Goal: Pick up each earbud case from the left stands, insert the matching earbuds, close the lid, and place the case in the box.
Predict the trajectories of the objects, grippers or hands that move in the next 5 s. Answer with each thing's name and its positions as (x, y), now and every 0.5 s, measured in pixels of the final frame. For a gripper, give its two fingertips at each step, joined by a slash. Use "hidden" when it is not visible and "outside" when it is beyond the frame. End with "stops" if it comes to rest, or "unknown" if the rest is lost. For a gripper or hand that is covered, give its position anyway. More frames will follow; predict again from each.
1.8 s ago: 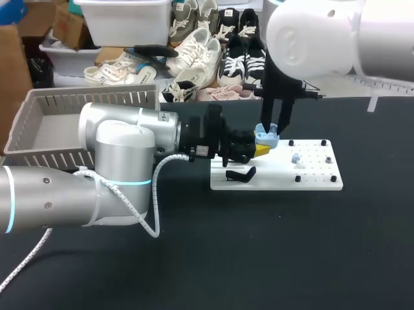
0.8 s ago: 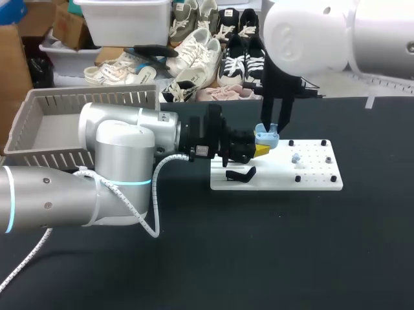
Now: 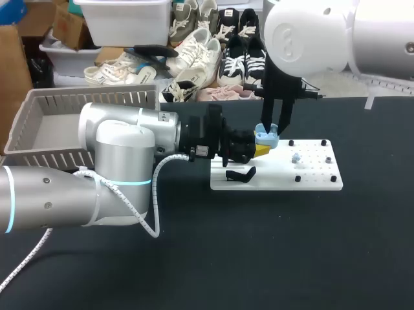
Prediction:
robot's right gripper: (272, 132)/(278, 133) (271, 135)/(277, 135) (270, 136)/(277, 137) (270, 135)/(276, 136) (266, 134)/(277, 136) (266, 137)/(275, 139) (265, 141)/(273, 142) (267, 137)/(275, 138) (276, 132)/(286, 133) (298, 134)/(308, 135) (305, 148)/(317, 151)

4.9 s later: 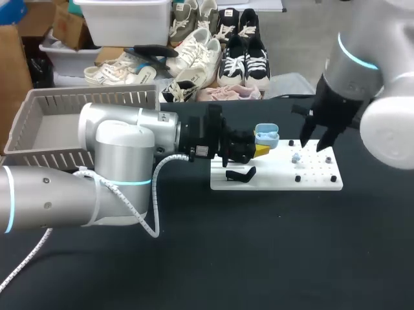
light blue earbud case: (267, 136) (267, 136) (267, 136) (267, 136) (265, 136) (256, 134) (252, 134) stops
light blue earbud: (272, 135) (272, 135) (272, 135) (272, 135) (270, 135) (261, 133) (258, 133) stops
robot's left gripper: (267, 141)/(268, 148) (267, 141)/(268, 148) (267, 141)/(268, 148) (267, 141)/(269, 148) (268, 140)/(269, 148) (254, 137)/(256, 145) (251, 139)/(253, 146) stops
robot's right gripper: (306, 145)/(317, 148) (303, 150)/(315, 155) (295, 153)/(309, 158) (295, 154)/(307, 160) (292, 154)/(305, 160) (293, 155)/(305, 161) (293, 155)/(305, 162) (290, 155)/(303, 162) stops

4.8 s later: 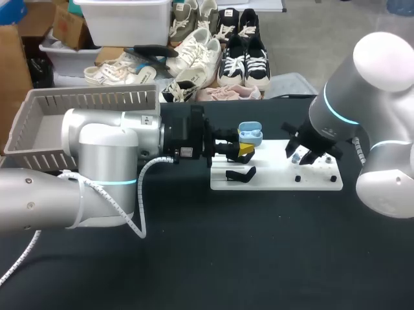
light blue earbud: (296, 158) (295, 157) (294, 155) (294, 153) (306, 151) (314, 147) hidden hidden hidden (254, 127) (249, 129)
robot's right gripper: (291, 156)/(301, 162) (293, 157)/(300, 162) (294, 158)/(299, 161) (292, 153)/(297, 156) (305, 151)/(311, 154) (309, 142)/(315, 142) (298, 139)/(304, 137) (273, 134)/(278, 131) (260, 126)/(265, 124) (253, 123)/(258, 120) (249, 124)/(253, 121)

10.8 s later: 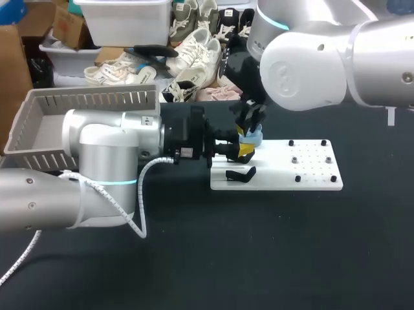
light blue earbud case: (250, 134) (250, 134) (250, 134) (250, 134) (251, 134) (251, 136) (237, 132) (203, 119) (168, 106) (145, 101) (138, 106)
robot's left gripper: (251, 139)/(253, 147) (252, 138)/(253, 146) (252, 138)/(253, 146) (252, 138)/(253, 146) (252, 139)/(253, 146) (251, 138)/(253, 146) (251, 138)/(253, 146) (221, 122)/(223, 129) (170, 101)/(173, 109) (142, 105)/(146, 112) (142, 113)/(145, 118)
robot's right gripper: (244, 133)/(249, 130) (243, 132)/(250, 128) (243, 127)/(251, 123) (250, 116)/(260, 111) (247, 121)/(257, 117) (250, 123)/(260, 119) (264, 116)/(276, 114) (287, 145)/(300, 144) (290, 149)/(304, 149) (292, 150)/(307, 151) (293, 155)/(308, 157)

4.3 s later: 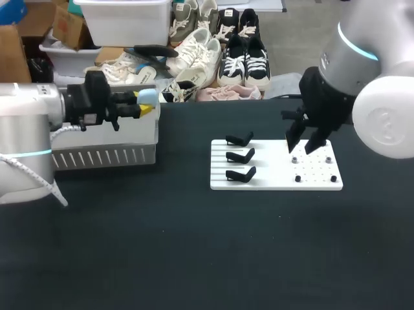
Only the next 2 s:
light blue earbud case: (148, 99) (141, 104) (134, 109) hidden hidden
robot's left gripper: (147, 100)/(151, 107) (141, 112)/(144, 118) (134, 113)/(137, 118) (127, 113)/(134, 125) (137, 100)/(147, 121)
robot's right gripper: (292, 150)/(306, 151) (293, 153)/(308, 155) (293, 156)/(308, 157) (292, 157)/(306, 158) (295, 132)/(310, 133)

